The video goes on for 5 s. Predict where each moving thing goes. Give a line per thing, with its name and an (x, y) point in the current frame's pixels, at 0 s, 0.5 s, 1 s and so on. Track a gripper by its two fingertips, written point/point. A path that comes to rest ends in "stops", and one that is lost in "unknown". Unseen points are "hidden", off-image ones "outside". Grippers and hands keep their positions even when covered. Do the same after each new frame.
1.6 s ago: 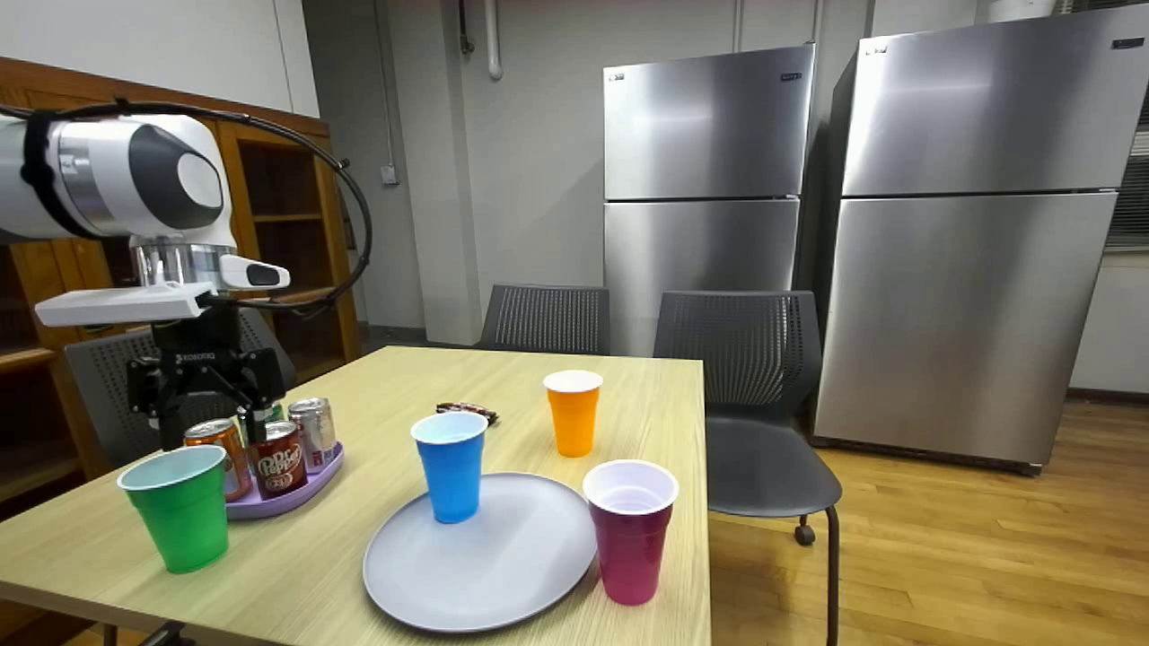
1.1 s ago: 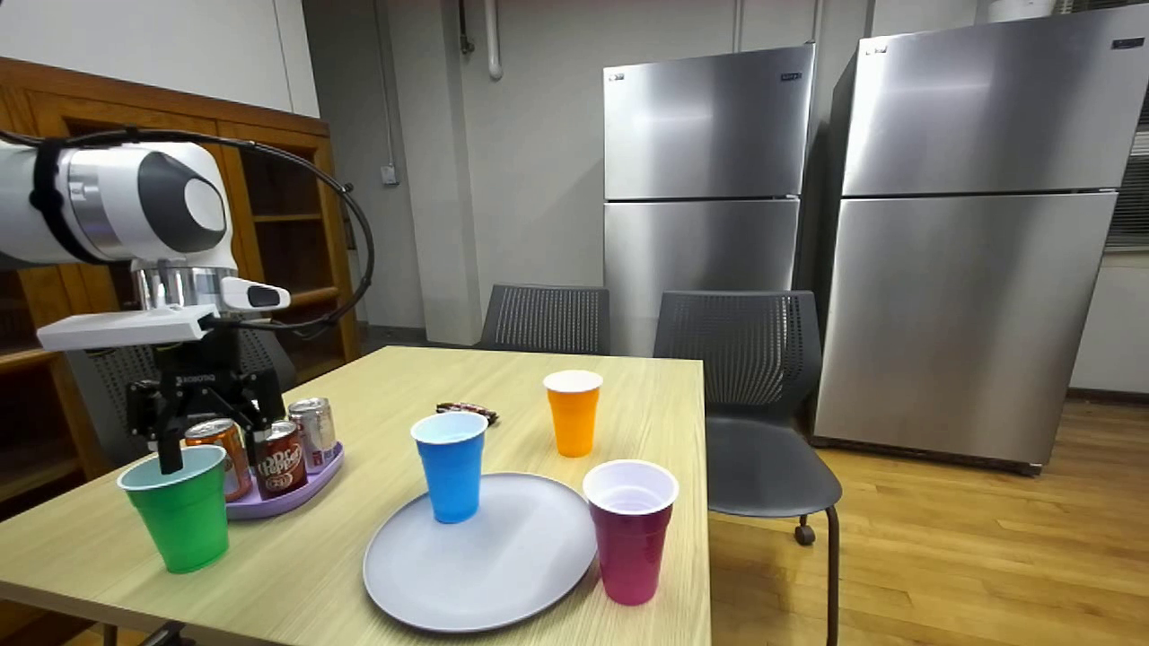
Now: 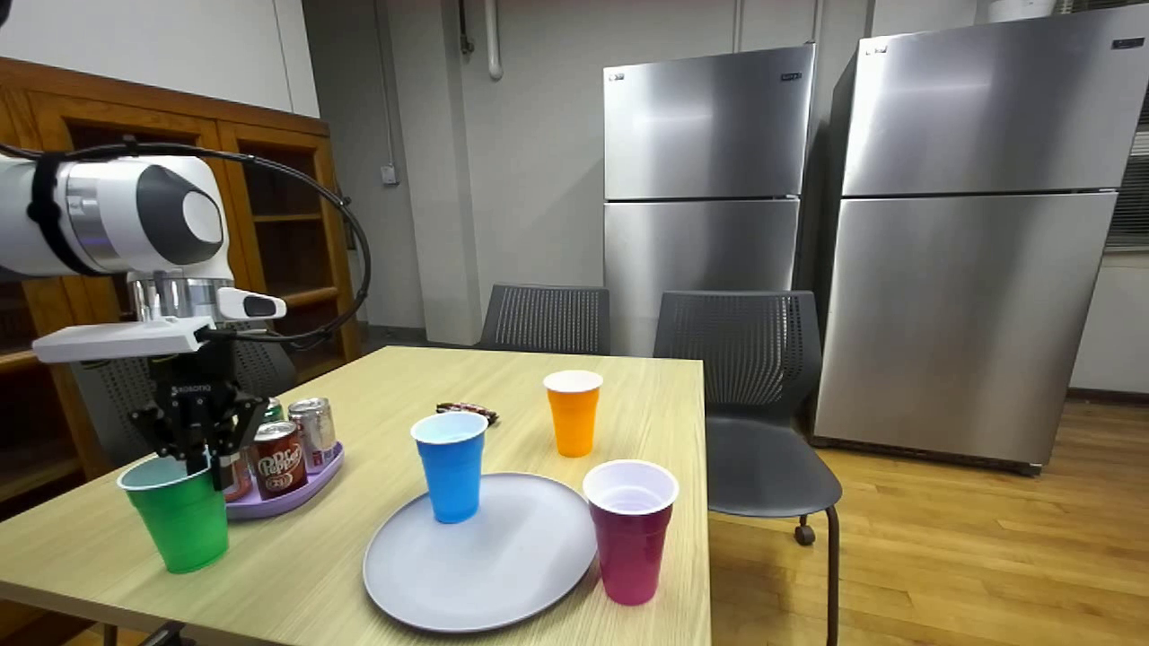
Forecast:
green plastic cup: (179, 508) (168, 473) (157, 438) (151, 408) (158, 389) (166, 374) (180, 378) (210, 401) (241, 424) (273, 443) (305, 461)
gripper: (226, 485)/(201, 487) (213, 467)/(209, 467) (190, 424)/(186, 424) (178, 378)/(174, 377) (185, 351)/(181, 351) (203, 342)/(199, 342) (215, 346)/(211, 346) (237, 365)/(233, 365) (276, 388)/(272, 388) (307, 408)/(303, 408) (341, 434)/(337, 434)

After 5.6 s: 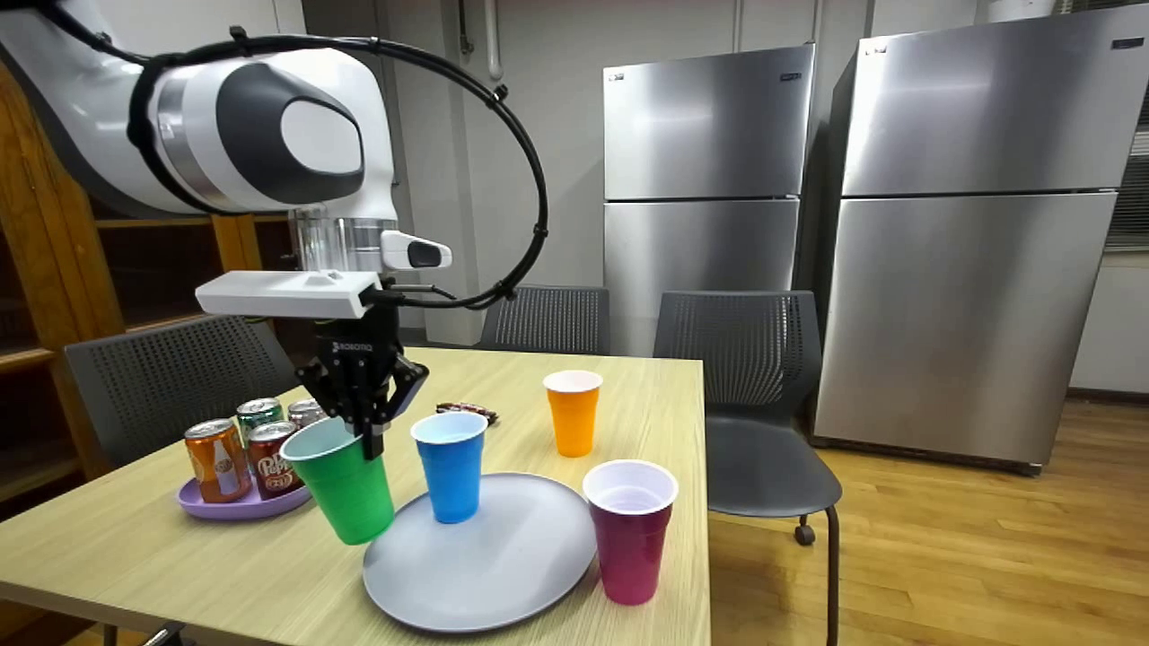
green plastic cup: (343, 479) (363, 496) (375, 504) (386, 515) (397, 520) stops
gripper: (374, 454)/(369, 454) (393, 472)/(389, 471) (405, 481)/(401, 481) (413, 491)/(409, 490) (432, 495)/(392, 491) (480, 470)/(402, 466) (496, 437)/(417, 437) (495, 440)/(416, 441) (495, 440)/(416, 441) (505, 436)/(426, 435) (556, 441)/(477, 438)

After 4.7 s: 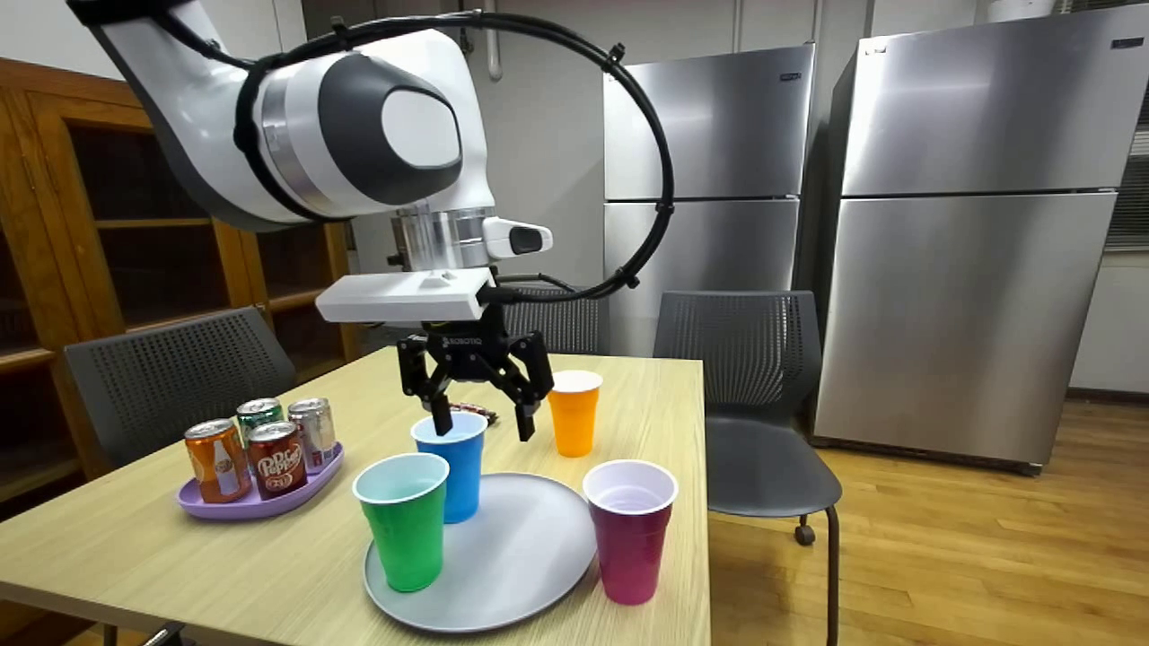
purple plastic cup: (630, 529) (630, 529) (630, 529) (630, 529) (634, 530) (642, 530) (643, 517) (622, 497) (593, 488) (570, 492) (548, 496)
gripper: (525, 435)/(447, 433) (587, 448)/(506, 445) (613, 470)/(530, 467) (631, 487)/(547, 483) (615, 497)/(575, 496) (603, 497)/(598, 497) (610, 485)/(606, 485) (594, 460)/(590, 461) (547, 449)/(543, 450) (513, 459)/(508, 460) (503, 467)/(498, 468)

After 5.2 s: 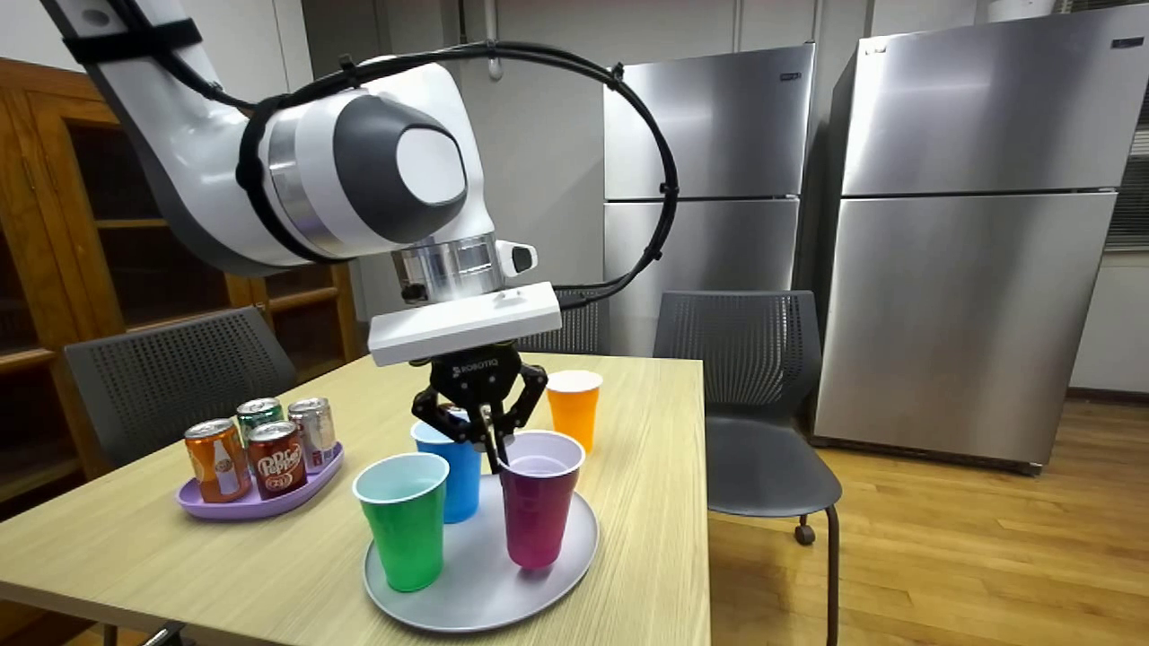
purple plastic cup: (539, 497) (538, 502) (537, 507) (529, 516) stops
gripper: (503, 467)/(498, 468) (502, 469)/(498, 470) (501, 476)/(496, 478) (511, 479)/(483, 487) (530, 462)/(455, 485) (533, 444)/(450, 464) (543, 428)/(462, 449) (543, 430)/(462, 450) (561, 400)/(484, 420) (588, 369)/(521, 386) (616, 366)/(554, 375)

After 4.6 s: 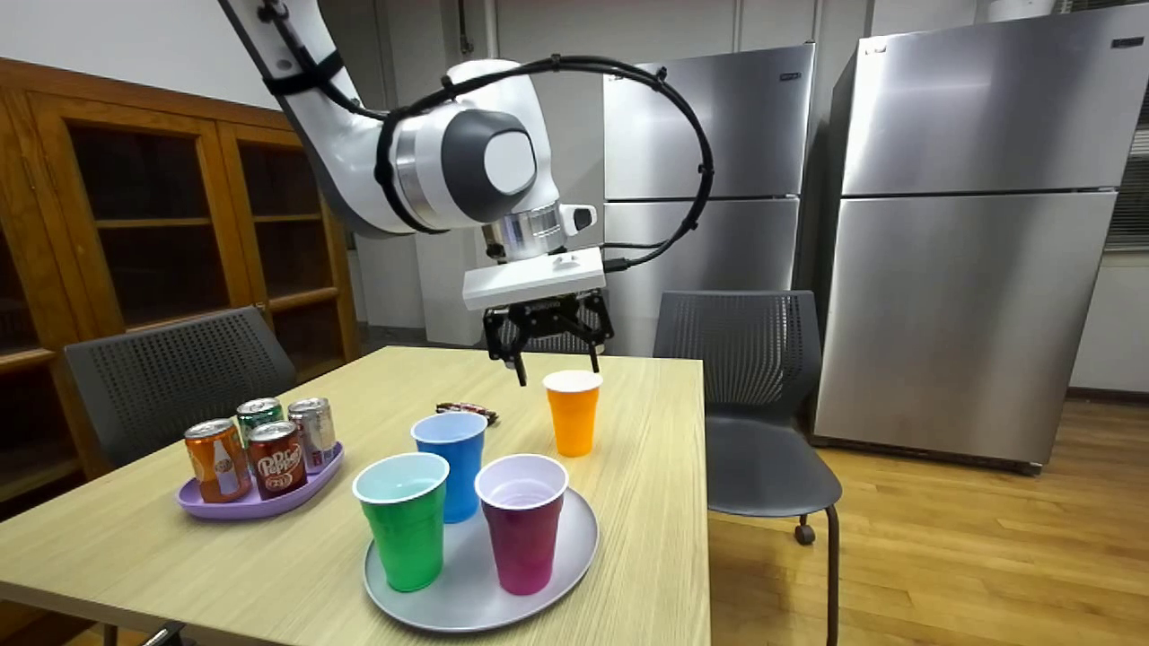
gripper: (593, 369)/(527, 384) (621, 364)/(560, 373) (632, 356)/(575, 363) (632, 356)/(576, 363) (631, 358)/(575, 365) (626, 368)/(570, 373) (625, 373)/(571, 376) (627, 384)/(574, 385) (624, 390)/(579, 390) (609, 395)/(594, 395) (603, 390)/(600, 390)

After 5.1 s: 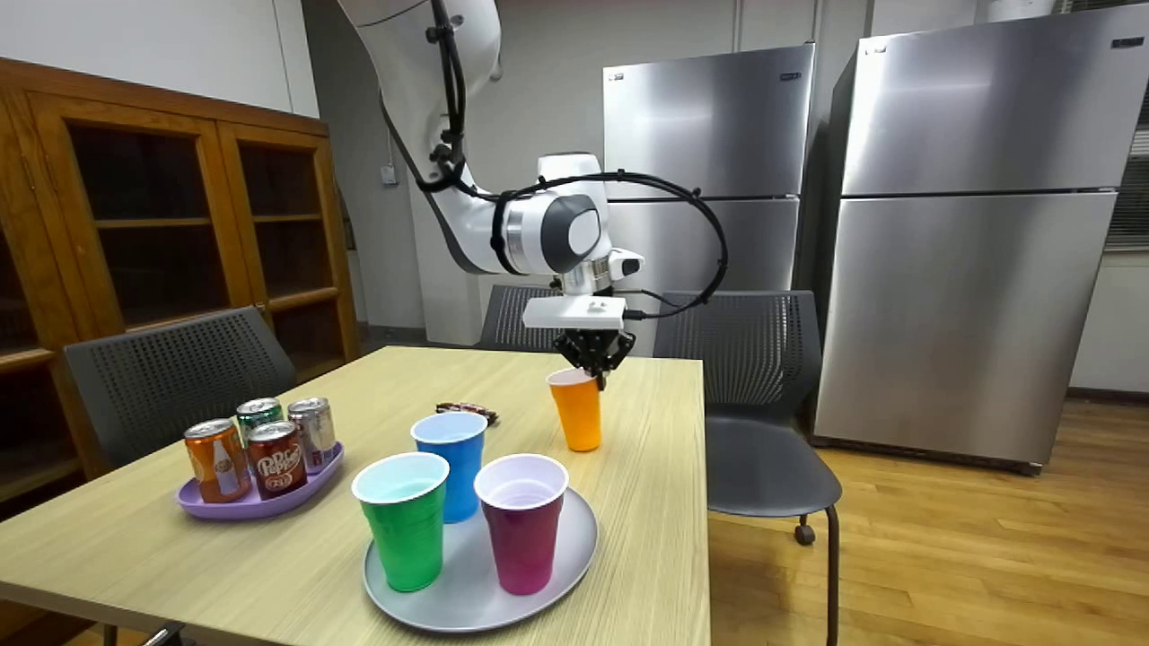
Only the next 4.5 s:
orange plastic cup: (576, 407) (571, 389) (564, 389) (556, 391) (548, 409) (538, 429) (528, 450) (524, 465) stops
gripper: (602, 389)/(600, 389) (597, 372)/(594, 372) (593, 363)/(590, 363) (584, 369)/(580, 369) (578, 383)/(574, 383) (570, 409)/(567, 409) (561, 428)/(557, 428) (557, 445)/(553, 444) (557, 450)/(553, 449) (571, 455)/(538, 450)

